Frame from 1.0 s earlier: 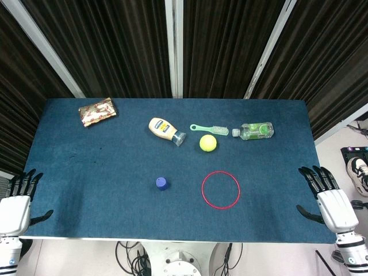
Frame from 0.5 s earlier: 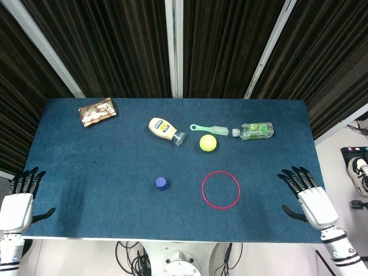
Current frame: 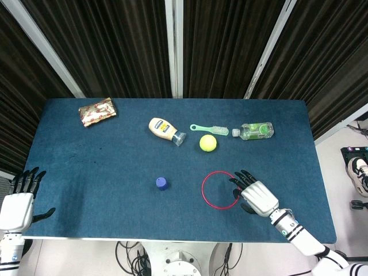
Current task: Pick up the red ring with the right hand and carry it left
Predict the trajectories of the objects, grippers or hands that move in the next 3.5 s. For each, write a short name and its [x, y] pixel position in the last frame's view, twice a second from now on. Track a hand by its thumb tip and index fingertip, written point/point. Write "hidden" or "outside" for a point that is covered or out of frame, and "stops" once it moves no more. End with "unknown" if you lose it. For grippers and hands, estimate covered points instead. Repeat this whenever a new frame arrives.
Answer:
red ring: [221, 190] [221, 190] [221, 190] [225, 187] [199, 181] [186, 181] [173, 182] [163, 182]
right robot hand: [235, 190]/[229, 179] [232, 191]/[227, 182] [231, 192]/[225, 183] [232, 190]/[228, 183] [206, 183]/[201, 177] [230, 184]/[225, 168] [253, 185]/[249, 159] [272, 185]/[269, 152]

